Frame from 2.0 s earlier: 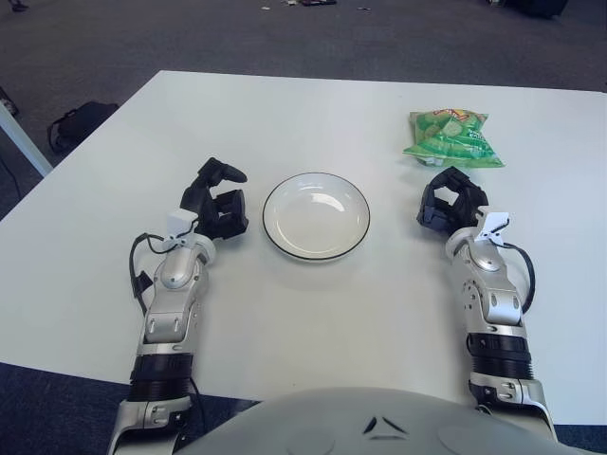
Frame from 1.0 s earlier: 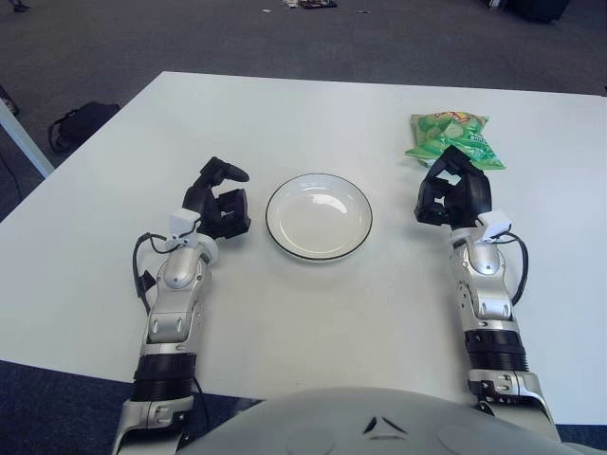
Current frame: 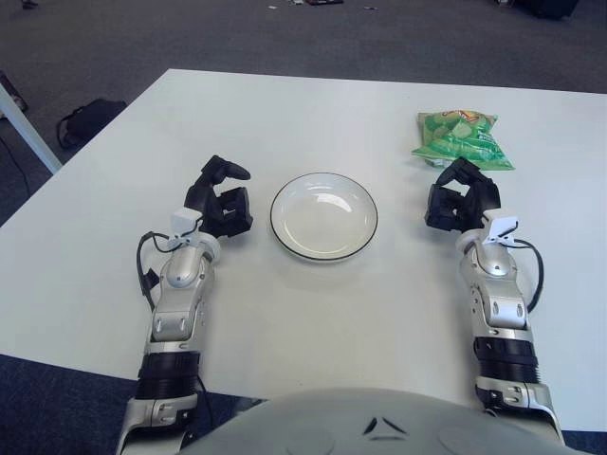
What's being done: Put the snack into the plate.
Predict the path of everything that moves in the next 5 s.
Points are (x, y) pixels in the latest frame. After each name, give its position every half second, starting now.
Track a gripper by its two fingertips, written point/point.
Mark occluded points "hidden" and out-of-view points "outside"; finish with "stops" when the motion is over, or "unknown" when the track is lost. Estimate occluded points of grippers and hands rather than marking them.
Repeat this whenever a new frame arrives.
left gripper: (245, 188)/(250, 176) (243, 189)/(250, 178) (242, 191)/(248, 179) (240, 191)/(247, 180) (240, 191)/(246, 180) (238, 190)/(245, 179) (237, 190)/(243, 178) (236, 189)/(243, 178) (236, 189)/(243, 177) (237, 190)/(242, 177) (234, 189)/(238, 177)
right gripper: (433, 186)/(436, 184) (444, 184)/(451, 179) (454, 178)/(464, 170) (468, 166)/(480, 157) (470, 157)/(484, 143) (471, 137)/(485, 117) (463, 121)/(480, 98) (451, 127)/(466, 99) (447, 140)/(453, 110) (444, 152)/(440, 121) (445, 154)/(437, 125)

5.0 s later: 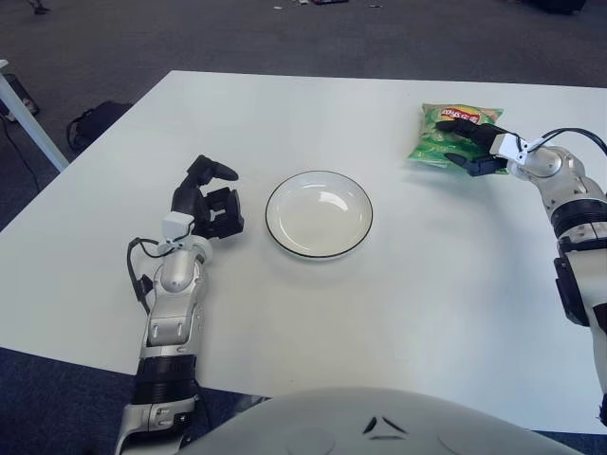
green bag of chips: (459, 137) (460, 137) (461, 138) (461, 147) (460, 156) (459, 165) (458, 174) stops
right gripper: (445, 155)/(436, 125) (447, 153)/(439, 125) (448, 158)/(442, 129) (460, 173)/(444, 144) (469, 183)/(447, 154) (474, 187)/(451, 155) (480, 191)/(455, 156) (480, 188)/(459, 147) (481, 183)/(465, 135) (482, 183)/(465, 123) (483, 187)/(462, 111)

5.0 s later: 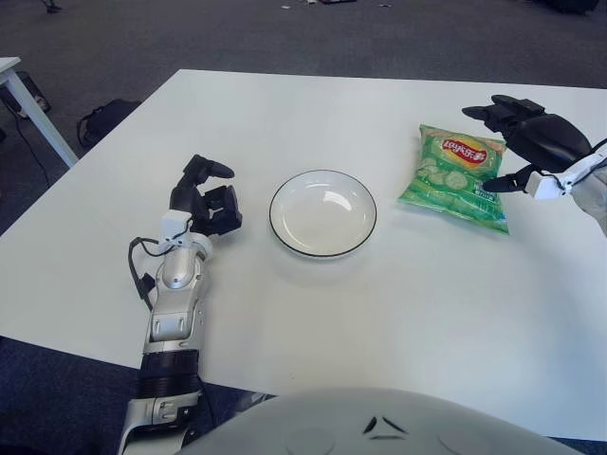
left gripper: (231, 186)/(234, 174) (231, 186)/(235, 174) (232, 185)/(235, 174) (234, 186)/(236, 175) (234, 186)/(237, 175) (234, 186)/(238, 175) (233, 186)/(237, 174) (228, 185)/(232, 174) (222, 184)/(226, 173) (218, 182)/(222, 171) (217, 181)/(221, 170)
right gripper: (483, 187)/(462, 111) (489, 182)/(451, 102) (489, 183)/(439, 109) (491, 184)/(434, 113) (492, 185)/(429, 119) (493, 189)/(423, 131) (492, 200)/(419, 149) (481, 210)/(411, 162) (472, 211)/(408, 167) (463, 205)/(415, 170) (465, 202)/(422, 170)

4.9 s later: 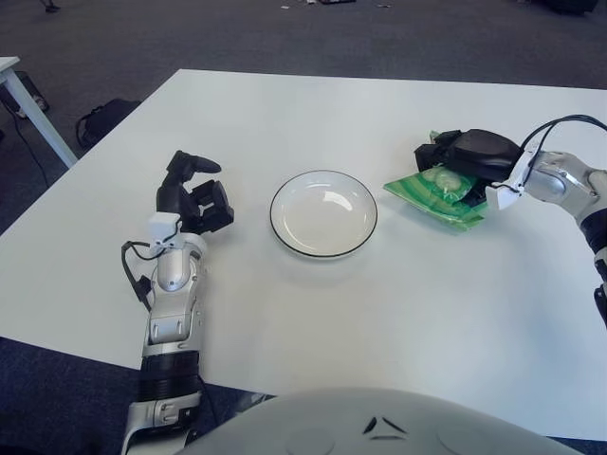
green bag of chips: (447, 179) (451, 178) (455, 157) (423, 130) (383, 127) (348, 138) (327, 164) (316, 178) (315, 183) (317, 187) (322, 190)
left gripper: (217, 181)/(221, 170) (217, 181)/(221, 170) (218, 181)/(221, 170) (220, 180)/(222, 168) (226, 180)/(229, 168) (236, 183)/(239, 171) (239, 184)/(242, 171) stops
right gripper: (464, 202)/(421, 171) (470, 201)/(427, 169) (473, 175)/(437, 136) (438, 149)/(410, 103) (402, 145)/(371, 99) (373, 152)/(335, 113) (356, 173)/(310, 143) (345, 186)/(297, 160) (343, 190)/(296, 165) (345, 192)/(297, 168) (346, 194)/(299, 166)

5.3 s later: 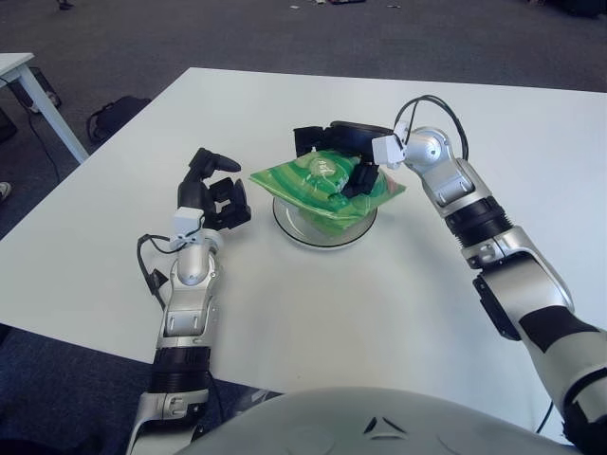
right gripper: (343, 193)/(301, 160) (344, 196)/(291, 155) (344, 201)/(285, 139) (345, 199)/(289, 126) (349, 190)/(297, 116) (366, 175)/(319, 96) (381, 162)/(346, 85) (396, 156)/(374, 90) (414, 158)/(404, 113) (433, 161)/(433, 136) (441, 164)/(441, 148)

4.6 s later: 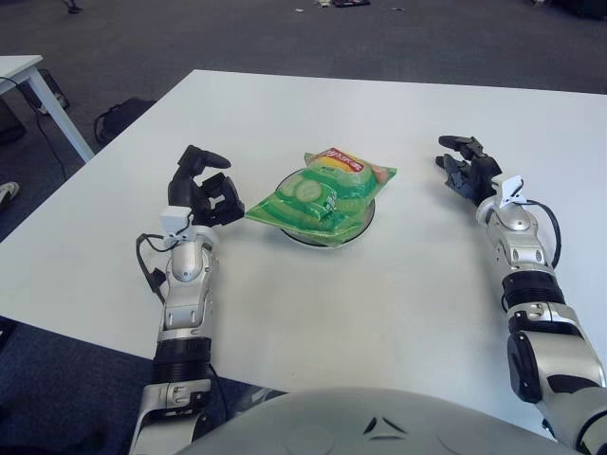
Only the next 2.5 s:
green bag of chips: (322, 197) (318, 197) (315, 197) (312, 197) (310, 198) (308, 200)
white plate with dark rim: (323, 206) (319, 206) (316, 207) stops
left gripper: (228, 176)/(230, 165) (234, 183)/(238, 172) (241, 189)/(246, 179) (245, 191)/(252, 183) stops
right gripper: (437, 161)/(439, 140) (442, 165)/(441, 150) (447, 168)/(444, 160) (441, 171)/(441, 167) (430, 178)/(433, 172) (425, 183)/(427, 175)

